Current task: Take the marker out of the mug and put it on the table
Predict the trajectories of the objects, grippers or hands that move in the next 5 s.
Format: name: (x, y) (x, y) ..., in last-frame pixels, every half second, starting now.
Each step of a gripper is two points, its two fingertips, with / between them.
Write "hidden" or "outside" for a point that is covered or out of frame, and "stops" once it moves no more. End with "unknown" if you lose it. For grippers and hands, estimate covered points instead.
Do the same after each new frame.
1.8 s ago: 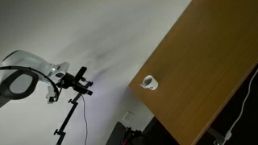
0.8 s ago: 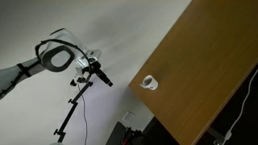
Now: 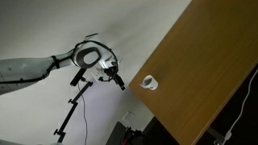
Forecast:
gripper: (124, 89)/(118, 84) (125, 88)/(119, 83) (132, 85)/(126, 79) (136, 85)/(131, 79) (140, 87)/(134, 81) (143, 89)/(137, 83) (145, 87)/(140, 82) (145, 86)/(141, 82) (144, 87)/(140, 82) (140, 88)/(137, 84) (139, 88)/(136, 84)

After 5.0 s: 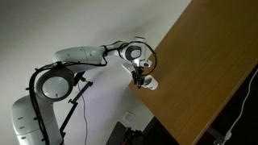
marker with red cap: (147, 84) (147, 84) (147, 84) (147, 84) (147, 82) (144, 78) (147, 74) (149, 71) (158, 70) (170, 70) (178, 72)
gripper: (139, 88)/(136, 84) (141, 88)/(137, 84) (141, 87)/(139, 85) (141, 87)/(139, 85) (140, 85)/(139, 84) (136, 81)/(135, 80) (132, 77)/(130, 76) (136, 74)/(135, 73) (149, 72)/(148, 70) (159, 72)/(159, 70) (170, 72)/(171, 70)

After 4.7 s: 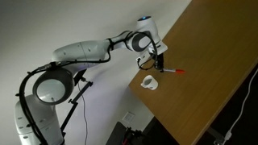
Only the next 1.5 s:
marker with red cap: (174, 70) (181, 72) (183, 75) (183, 77)
gripper: (163, 72)/(163, 70) (171, 72)/(172, 70) (172, 73)/(174, 70) (167, 73)/(171, 65)

